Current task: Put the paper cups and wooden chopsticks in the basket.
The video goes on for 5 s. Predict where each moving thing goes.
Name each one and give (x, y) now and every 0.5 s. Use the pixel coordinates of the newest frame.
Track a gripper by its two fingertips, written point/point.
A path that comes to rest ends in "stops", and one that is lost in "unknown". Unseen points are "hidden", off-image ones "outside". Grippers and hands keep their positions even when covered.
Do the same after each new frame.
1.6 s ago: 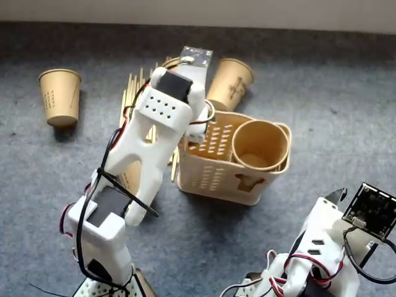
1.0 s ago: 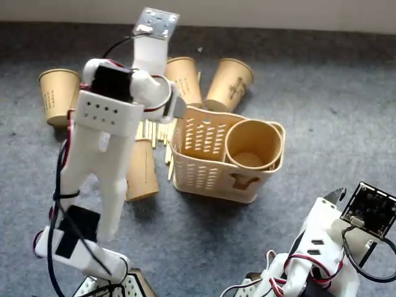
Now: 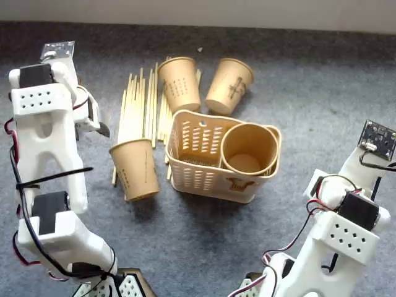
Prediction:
brown paper cup: (135, 169) (130, 161) (126, 153) (118, 124) (220, 71) (271, 104) (259, 129) (249, 148) stops
left gripper: (77, 140)/(109, 136) (88, 138)/(110, 135) (99, 136)/(112, 135) (103, 110)/(110, 108) (187, 41)/(194, 46) (242, 67)/(252, 72) (216, 65)/(237, 73) (173, 64)/(202, 71) (63, 62)/(85, 56) (32, 77)/(51, 64) (45, 93)/(65, 84)
right gripper: (319, 183)/(325, 184) (315, 184)/(321, 186) (311, 186)/(317, 187) (308, 187)/(314, 188) (311, 190)/(317, 191) (317, 193)/(323, 195) stops

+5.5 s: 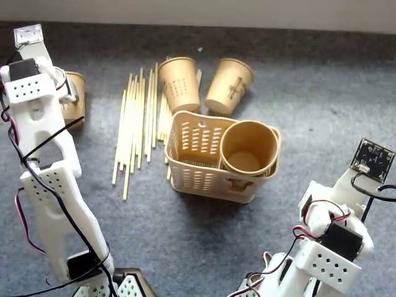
brown paper cup: (66, 100) (51, 106) (47, 110) (49, 111) (48, 110) (43, 110) (21, 114) (12, 116) (10, 116) (27, 99) (58, 71)
left gripper: (53, 109)/(75, 103) (44, 141)/(70, 136) (43, 154)/(66, 153) (42, 145)/(57, 143) (35, 136)/(47, 134) (30, 129)/(39, 127) outside outside outside outside (22, 90)/(49, 80)

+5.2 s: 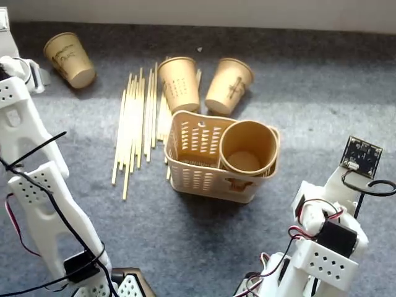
brown paper cup: (70, 60) (68, 61) (62, 64) (45, 77) (36, 79) (32, 74) (27, 69) (22, 65) stops
left gripper: (22, 90)/(49, 80) (43, 77)/(72, 65) (57, 68)/(87, 57) (38, 87)/(65, 77) (30, 96)/(53, 87) (22, 104)/(44, 96) (11, 119)/(31, 112) (0, 133)/(17, 127) (0, 45)/(11, 32) (61, 56)/(95, 45) (118, 55)/(147, 50)

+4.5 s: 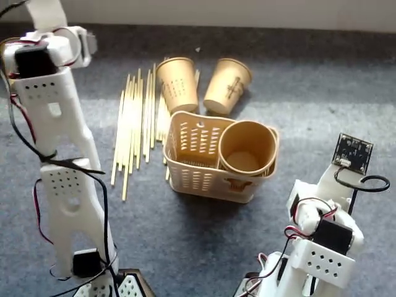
beige plastic basket: (219, 157) (219, 157) (219, 157) (219, 158) (219, 158) (219, 158) (219, 158) (219, 158) (219, 158) (218, 159) (199, 153)
brown paper cup: (246, 153) (246, 153) (246, 153) (246, 154) (246, 154) (246, 154) (246, 154) (246, 154) (246, 154) (245, 155) (225, 152)
brown paper cup: (247, 149) (247, 149) (247, 150) (247, 150) (247, 150) (247, 150) (247, 150) (247, 150) (247, 150) (245, 151) (225, 148)
brown paper cup: (178, 86) (178, 86) (179, 98) (179, 117) (181, 121) (192, 121) (194, 121) (194, 121) (194, 121) (193, 120) (190, 117)
left gripper: (61, 56)/(95, 45) (118, 55)/(147, 50) (146, 71)/(166, 70) (153, 98)/(164, 99) (140, 103)/(152, 102) (155, 102)/(167, 100) (127, 76)/(150, 68) (87, 43)/(125, 29) (128, 106)/(166, 106) (156, 150)/(181, 156) (145, 146)/(152, 150)

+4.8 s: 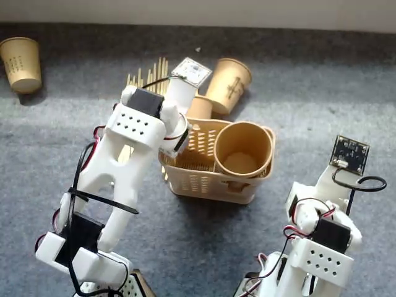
beige plastic basket: (217, 160) (173, 143) (129, 132) (88, 141) (47, 150) (44, 145) (49, 137) stops
brown paper cup: (242, 155) (199, 146) (155, 138) (107, 135) (59, 132) (54, 120) (59, 109) stops
brown paper cup: (243, 152) (200, 142) (155, 134) (105, 131) (55, 128) (50, 116) (54, 103) stops
brown paper cup: (191, 119) (188, 112) (186, 106) stops
left gripper: (161, 155)/(168, 158) (121, 134)/(128, 137) (81, 122)/(88, 123) (44, 142)/(49, 141) (7, 162)/(10, 159) (0, 152)/(5, 144) (0, 137)/(9, 125) outside (46, 179)/(81, 174) (51, 178)/(80, 175) (59, 176)/(78, 175)
right gripper: (303, 194)/(309, 195) (303, 194)/(309, 195) (303, 194)/(309, 195) (303, 194)/(309, 195) (303, 194)/(309, 195) (303, 194)/(309, 195) (303, 193)/(308, 194) (299, 189)/(305, 190) (297, 150)/(304, 151) (267, 119)/(277, 118) (219, 109)/(231, 104)

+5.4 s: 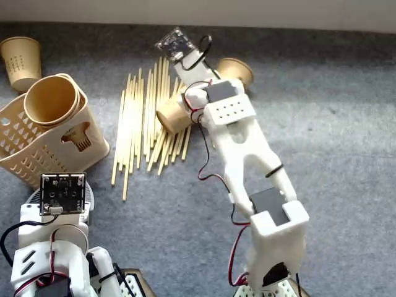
brown paper cup: (186, 106) (189, 104) (187, 109) (186, 131) (183, 159) (171, 197) (149, 233) (140, 241) (137, 242) (135, 238) (122, 226)
left gripper: (64, 175)/(77, 176) (64, 175)/(77, 176) (64, 175)/(77, 176) (64, 175)/(77, 176) (64, 175)/(77, 176) (58, 159)/(85, 161) (129, 167)/(142, 194) (138, 203)/(143, 240) (147, 226)/(152, 265) (146, 229)/(153, 263) (127, 221)/(133, 242)
right gripper: (191, 107)/(204, 100) (187, 104)/(202, 99) (190, 108)/(201, 104) (183, 103)/(196, 100) (189, 111)/(203, 108) (258, 133)/(273, 133) (284, 195)/(295, 195) (286, 210)/(296, 210) stops

